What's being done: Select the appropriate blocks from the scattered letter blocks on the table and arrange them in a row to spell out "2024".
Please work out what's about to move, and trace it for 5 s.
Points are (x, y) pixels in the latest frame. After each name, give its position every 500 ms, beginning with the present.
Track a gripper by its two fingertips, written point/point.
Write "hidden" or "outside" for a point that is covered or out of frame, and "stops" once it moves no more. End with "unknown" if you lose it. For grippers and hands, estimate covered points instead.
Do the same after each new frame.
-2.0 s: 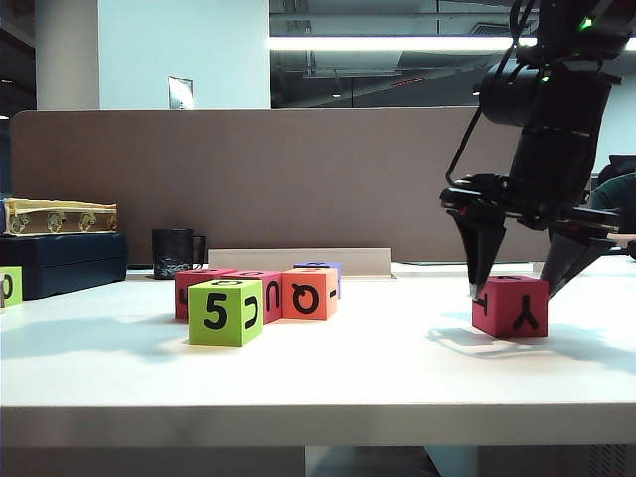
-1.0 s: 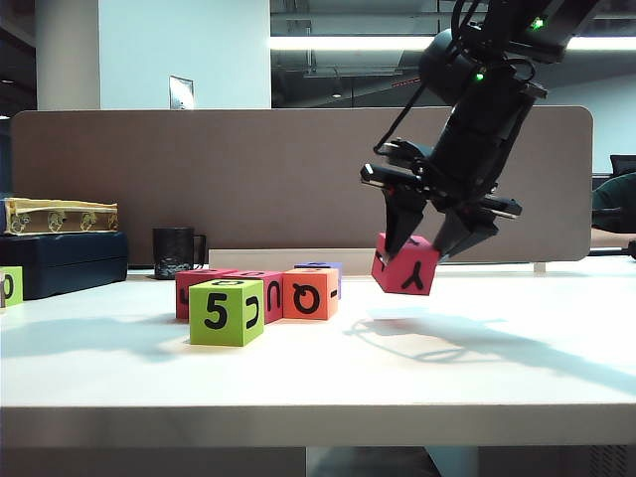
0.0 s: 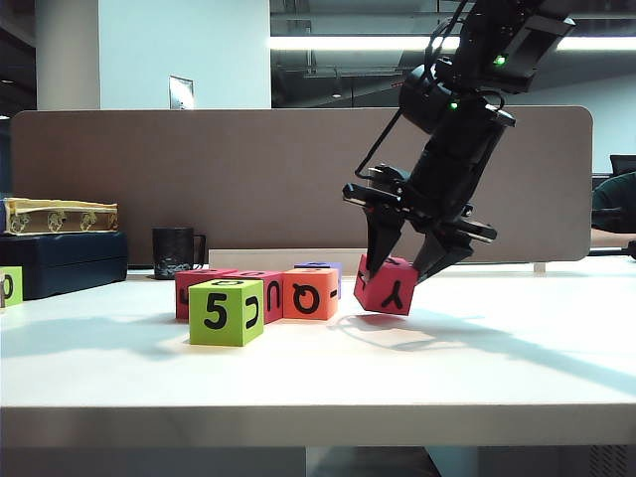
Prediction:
pink block with Y and T: (386, 284) (386, 292) (386, 295) (386, 295) (386, 295) (376, 295) (356, 295) stops
robot's left gripper: outside outside outside outside outside outside outside outside (190, 50)/(192, 49) (218, 108)/(219, 108) (221, 174)/(222, 174)
robot's right gripper: (369, 283)/(401, 291) (364, 284)/(409, 295) (351, 273)/(407, 289) (353, 215)/(404, 229) (440, 248)/(440, 248) (413, 287)/(413, 287) (381, 291)/(382, 291) (385, 289)/(386, 289) (390, 220)/(390, 220) (397, 163)/(397, 163) (369, 114)/(370, 115)

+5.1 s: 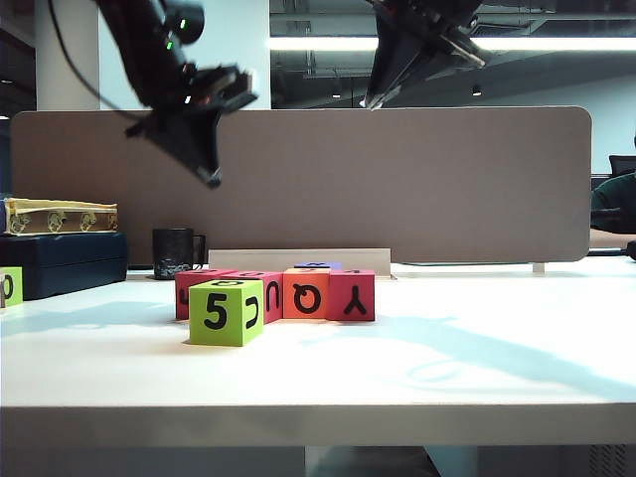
robot's left gripper: (217, 185)/(219, 185) (209, 236)/(211, 235) (234, 247)/(235, 246) (239, 265)/(240, 264) (245, 287)/(246, 287) (263, 288)/(265, 288) (263, 306)/(264, 306) (251, 306)/(252, 306) (247, 301)/(248, 301) (268, 233)/(283, 231) (274, 253)/(306, 250)
robot's right gripper: (368, 109)/(368, 109) (359, 101)/(360, 101) (353, 97)/(353, 98) (353, 98)/(353, 98) (351, 98)/(351, 98) (351, 98)/(351, 98) (353, 99)/(353, 99) (353, 99)/(354, 99) (355, 100)/(356, 100) stops

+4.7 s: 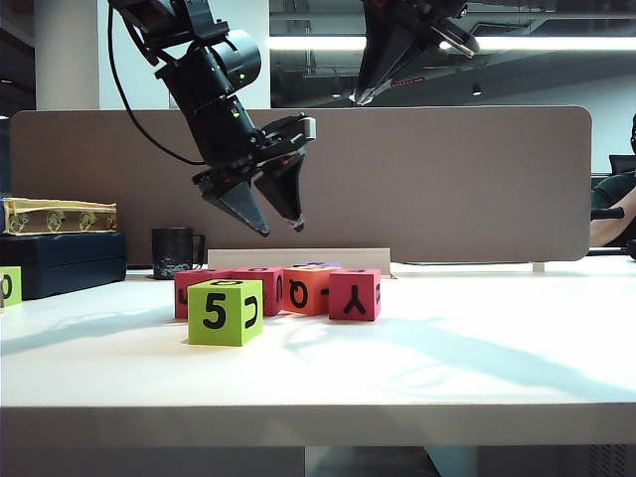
orange block with Q: (312, 290) (312, 290) (311, 290) (310, 290) (309, 290) (309, 290) (311, 291) (308, 283) (304, 277) (305, 275) (304, 280)
robot's left gripper: (269, 234)/(300, 229) (284, 252)/(315, 252) (294, 264)/(325, 267) (297, 254)/(328, 258) (293, 261)/(324, 265) (290, 271)/(321, 275) (298, 274)/(325, 278) (288, 273)/(321, 272) (282, 262)/(317, 262) (283, 260)/(319, 259) (284, 270)/(321, 267)

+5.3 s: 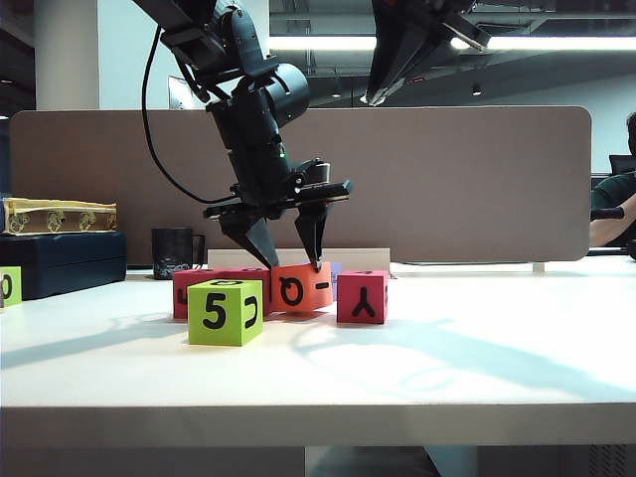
orange block with Q: (302, 287) (306, 294) (305, 294) (305, 293) (305, 293) (305, 293) (305, 293) (305, 293) (306, 293) (307, 295) (303, 301)
pink block with U: (249, 292) (246, 291) (244, 290) (244, 290) (244, 290) (244, 290) (244, 290) (244, 290) (253, 290) (268, 293) (276, 296)
pink number block: (200, 294) (195, 294) (194, 293) (194, 293) (194, 293) (194, 293) (194, 293) (194, 293) (203, 292) (219, 293) (224, 294)
robot's left gripper: (281, 272)/(319, 269) (276, 273)/(325, 268) (280, 254)/(336, 245) (233, 193)/(264, 191) (185, 200)/(188, 200) (129, 228)/(131, 228) (138, 288)/(140, 288) (162, 289)/(164, 288) (199, 287)/(200, 287) (208, 292)/(209, 292) (198, 294)/(200, 294)
robot's right gripper: (369, 103)/(369, 104) (369, 103)/(369, 104) (366, 100)/(367, 101) (401, 109)/(401, 110) (410, 157)/(410, 157) (410, 246)/(411, 246) (406, 289)/(407, 289) (395, 290)/(395, 290) (384, 297)/(385, 298) (374, 291)/(375, 292) (376, 292)/(377, 292)

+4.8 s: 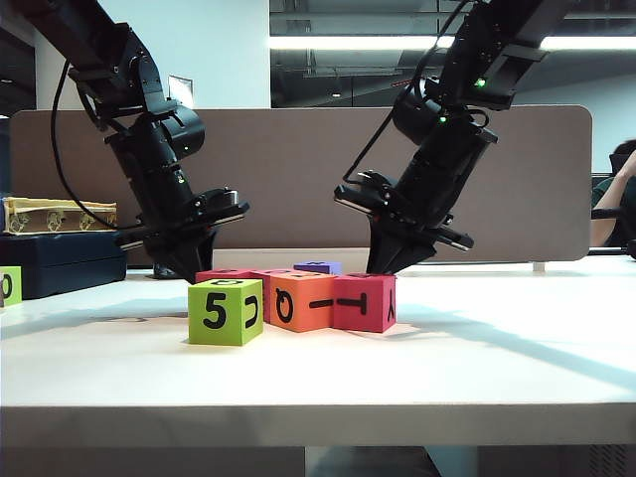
pink block with Y and T: (364, 302) (364, 302) (363, 302) (359, 303) (350, 301) (345, 298) (346, 298) (347, 300) (347, 300) (345, 299) (343, 296)
pink block with U: (276, 296) (276, 296) (276, 296) (273, 295) (262, 293) (259, 292) (258, 292) stops
pink number block: (224, 294) (224, 294) (223, 294) (221, 294) (210, 294) (206, 294) stops
robot's left gripper: (210, 293)/(212, 293) (186, 232)/(187, 232) (233, 220)/(235, 219) (236, 182)/(238, 181) (232, 170)/(233, 169) (231, 171)/(232, 170) (231, 171)/(233, 170) (229, 172)/(231, 172) (225, 140)/(226, 140) (221, 80)/(222, 79) (221, 76)/(222, 75)
robot's right gripper: (366, 287)/(366, 288) (393, 260)/(393, 260) (421, 280)/(421, 280) (386, 287)/(386, 287) (342, 287)/(343, 287) (323, 282)/(324, 282) (329, 277)/(329, 277) (345, 268)/(346, 268) (351, 302)/(351, 303) (339, 311)/(339, 311) (334, 300)/(335, 300)

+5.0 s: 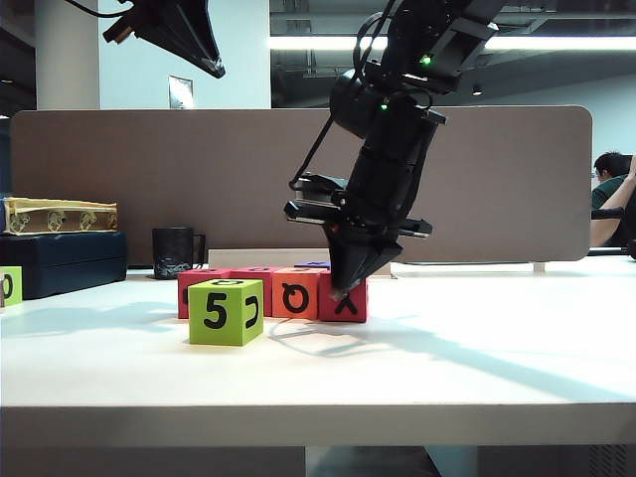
robot's left gripper: (221, 76)/(222, 75) (220, 77)/(221, 76) (188, 108)/(189, 107) (169, 262)/(170, 262) (192, 287)/(194, 286) (197, 299)/(199, 299) (204, 294)/(205, 293) (219, 304)/(221, 303) (207, 249)/(209, 248) (230, 143)/(232, 142) (232, 126)/(233, 125)
robot's right gripper: (334, 300)/(335, 300) (335, 306)/(335, 306) (333, 232)/(334, 232) (348, 225)/(348, 225) (350, 223)/(351, 223) (350, 222)/(350, 222) (349, 222)/(350, 222) (349, 221)/(350, 221) (378, 228)/(379, 228) (384, 284)/(385, 284) (369, 294)/(370, 294)

